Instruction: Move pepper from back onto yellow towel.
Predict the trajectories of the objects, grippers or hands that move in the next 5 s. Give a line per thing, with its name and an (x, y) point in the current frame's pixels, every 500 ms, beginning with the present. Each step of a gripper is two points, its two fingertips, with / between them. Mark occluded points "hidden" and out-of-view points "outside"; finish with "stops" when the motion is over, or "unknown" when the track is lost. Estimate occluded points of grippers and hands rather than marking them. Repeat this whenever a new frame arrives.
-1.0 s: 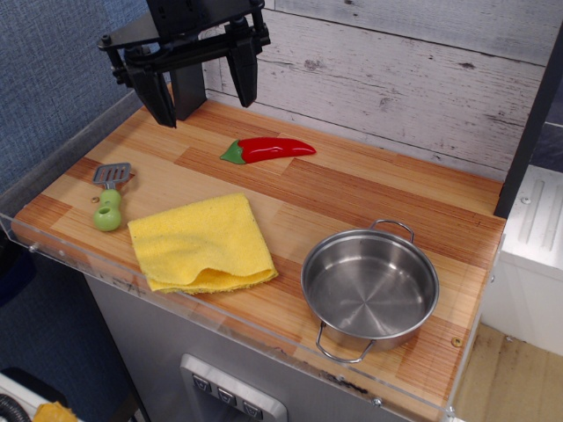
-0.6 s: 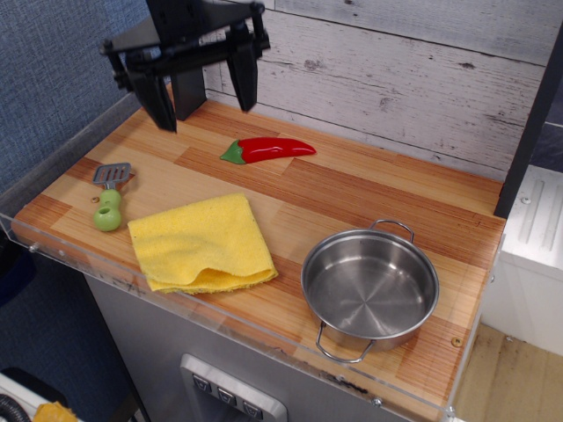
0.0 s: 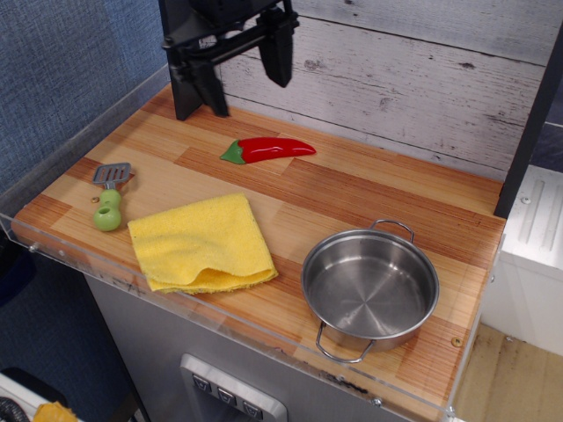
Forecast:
red chili pepper: (267, 149) (267, 149) (267, 149) (267, 149) (267, 149) (267, 149) (268, 151) (262, 157) (263, 131) (241, 98) (219, 105)
black robot gripper: (223, 115)/(283, 86) (248, 127)/(283, 93) (256, 122)/(277, 89) (252, 132)/(277, 100) (244, 150)/(271, 120) (242, 166)/(268, 136) (249, 163)/(266, 142) (242, 168)/(261, 147) (243, 142)/(263, 120) (221, 112)/(246, 91) (197, 120)/(226, 97)

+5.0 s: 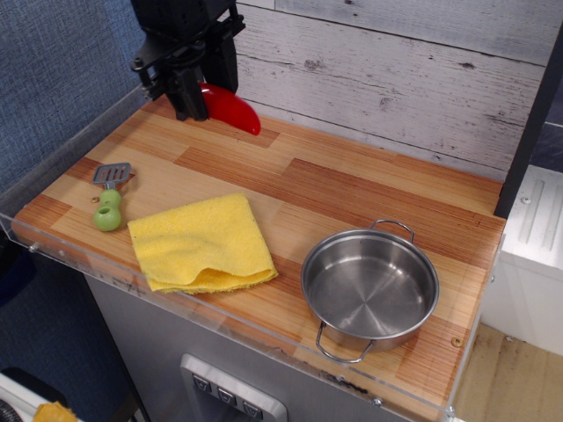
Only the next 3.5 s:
red chili pepper: (219, 105) (173, 139) (156, 176) (191, 219) (211, 242) (216, 241) stops
black robot gripper: (197, 120)/(226, 97) (152, 154)/(184, 130) (133, 188)/(167, 164) (168, 228)/(201, 207) (189, 250)/(223, 230) (185, 252)/(231, 225) (184, 229)/(240, 200) (167, 162)/(230, 128)

